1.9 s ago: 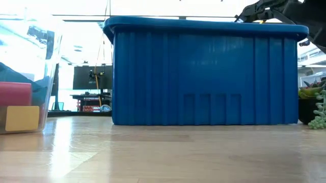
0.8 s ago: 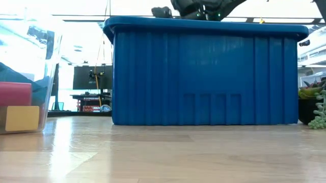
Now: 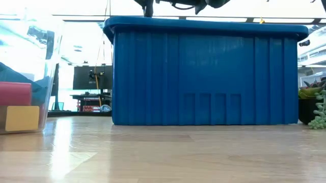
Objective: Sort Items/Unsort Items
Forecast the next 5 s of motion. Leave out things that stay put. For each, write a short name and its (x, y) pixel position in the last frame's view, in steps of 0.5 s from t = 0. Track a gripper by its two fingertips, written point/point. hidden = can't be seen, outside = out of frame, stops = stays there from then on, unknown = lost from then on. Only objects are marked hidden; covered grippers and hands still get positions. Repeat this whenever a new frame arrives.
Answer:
right gripper: outside outside outside outside outside (95, 6)/(102, 4) (133, 24)/(145, 25) (160, 46)/(176, 46) (168, 56)/(183, 56) (186, 84)/(201, 84) (194, 91)/(208, 91)

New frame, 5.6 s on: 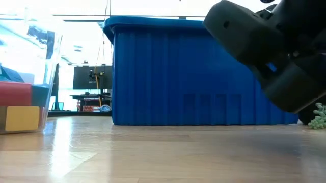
teal block: hidden hidden hidden (129, 18) hidden hidden (17, 75) stops
left gripper: outside outside outside outside outside outside outside outside outside (150, 18)/(160, 15) (161, 50)/(175, 48)
right gripper: (204, 99)/(216, 99) (204, 99)/(213, 99) (196, 84)/(205, 84) (146, 33)/(150, 37) outside outside (68, 2)/(74, 0) (111, 5)/(115, 1) (175, 11)/(176, 5) (196, 25)/(198, 24) (205, 40)/(212, 43)

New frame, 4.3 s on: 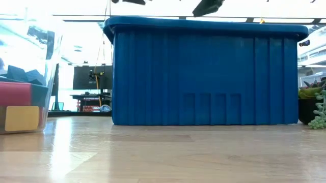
left gripper: (145, 4)/(152, 1) (158, 38)/(171, 36) (166, 69)/(181, 66) (166, 90)/(180, 88) (166, 95)/(179, 93) (168, 88)/(180, 86) (166, 90)/(179, 88) (166, 98)/(178, 95) (166, 99)/(177, 97) (166, 99)/(176, 97) (166, 81)/(176, 79)
right gripper: (194, 17)/(193, 12) (199, 38)/(206, 41) (214, 43)/(222, 46) (214, 43)/(222, 46) (214, 43)/(222, 46) (214, 43)/(222, 46) (214, 43)/(222, 46) (214, 43)/(222, 46) (214, 43)/(222, 46) (214, 43)/(222, 46) (219, 53)/(227, 56)

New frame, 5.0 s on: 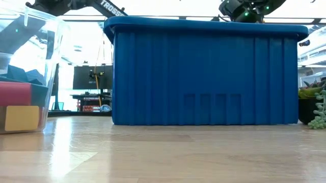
green block: hidden hidden (122, 11) (82, 4) (33, 36) hidden hidden hidden hidden hidden hidden
left gripper: (166, 81)/(176, 79) (153, 43)/(163, 41) (127, 23)/(135, 18) (76, 3)/(87, 0) (29, 34)/(39, 31) (41, 28)/(46, 22) (97, 22)/(105, 15) (133, 35)/(148, 29) (146, 57)/(162, 54) (145, 83)/(162, 81) (144, 92)/(161, 89)

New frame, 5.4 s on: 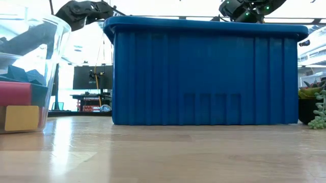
left gripper: (148, 94)/(163, 91) (153, 99)/(166, 97) (154, 80)/(166, 78) (155, 61)/(166, 58) (145, 43)/(155, 41) (91, 30)/(100, 28) (38, 18)/(46, 15) (72, 20)/(82, 15) (106, 21)/(118, 16) (138, 27)/(151, 21) (153, 50)/(169, 46)

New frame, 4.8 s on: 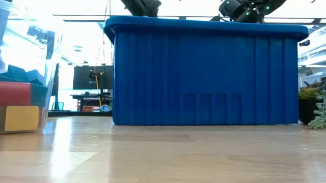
left gripper: (150, 41)/(166, 36) (158, 64)/(173, 61) (148, 81)/(163, 79) (148, 95)/(163, 93) (148, 99)/(162, 97) (151, 98)/(161, 95) (154, 90)/(164, 87) (161, 64)/(171, 61) (150, 29)/(158, 26) outside (42, 29)/(51, 28)
right gripper: (219, 53)/(227, 56) (219, 53)/(227, 56) (219, 53)/(227, 56) (221, 58)/(229, 60) (223, 62)/(230, 65) stops

